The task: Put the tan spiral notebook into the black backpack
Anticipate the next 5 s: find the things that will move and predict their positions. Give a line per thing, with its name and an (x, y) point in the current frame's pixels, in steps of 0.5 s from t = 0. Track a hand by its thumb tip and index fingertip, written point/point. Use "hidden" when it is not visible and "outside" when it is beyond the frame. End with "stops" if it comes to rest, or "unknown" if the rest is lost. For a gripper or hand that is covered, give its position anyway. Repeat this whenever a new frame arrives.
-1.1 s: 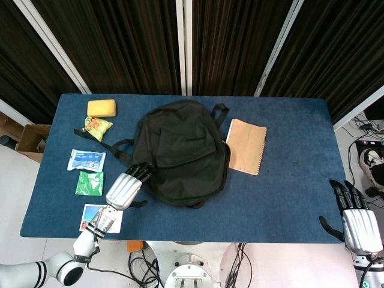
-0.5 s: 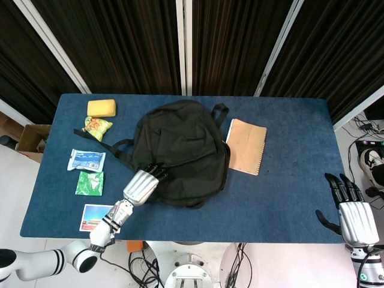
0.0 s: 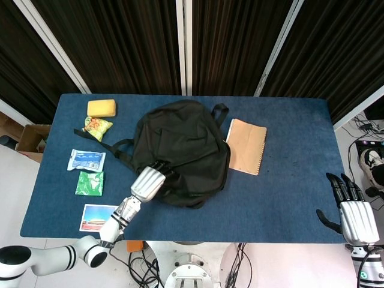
tan spiral notebook: (246, 146) (246, 146) (246, 146) (246, 146) (246, 146) (245, 146) (241, 145) (231, 141) (230, 141) (232, 142) (240, 146)
black backpack: (180, 154) (180, 156) (180, 160) (181, 163) (181, 163) (180, 163) (180, 163) (179, 162) stops
left robot hand: (170, 192)/(175, 172) (172, 184)/(177, 167) (169, 177)/(174, 164) (163, 159)/(165, 147) (159, 153)/(160, 142) (158, 155)/(160, 144) (158, 156)/(160, 146) (156, 156)/(158, 146) stops
right robot hand: (317, 210)/(326, 173) (314, 207)/(321, 171) (309, 204)/(312, 167) (295, 185)/(289, 151) (278, 165)/(265, 139) (263, 162)/(250, 139) (254, 160)/(241, 139) (243, 156)/(229, 135) (238, 158)/(225, 140) (238, 158)/(229, 143) (244, 163)/(235, 150)

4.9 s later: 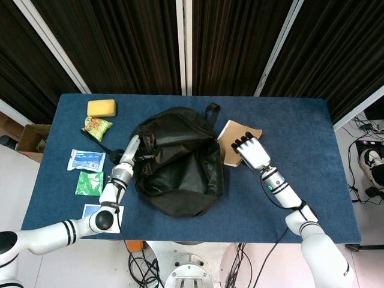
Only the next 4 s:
tan spiral notebook: (238, 144) (248, 155) (214, 180) (188, 183) (188, 161) (188, 161) (188, 161) hidden hidden
left robot hand: (154, 157)/(155, 146) (155, 156)/(157, 146) (154, 154)/(157, 144) (152, 155)/(154, 144) (151, 158)/(151, 146) (149, 160)/(149, 148) (148, 167)/(149, 152) (151, 194)/(155, 164) (103, 194)/(103, 161)
right robot hand: (241, 160)/(232, 145) (255, 177)/(247, 167) (226, 196)/(218, 192) (195, 195)/(188, 193) (191, 173)/(184, 167) (191, 175)/(181, 160) (203, 182)/(190, 164) (271, 188)/(268, 159) (313, 191)/(319, 157)

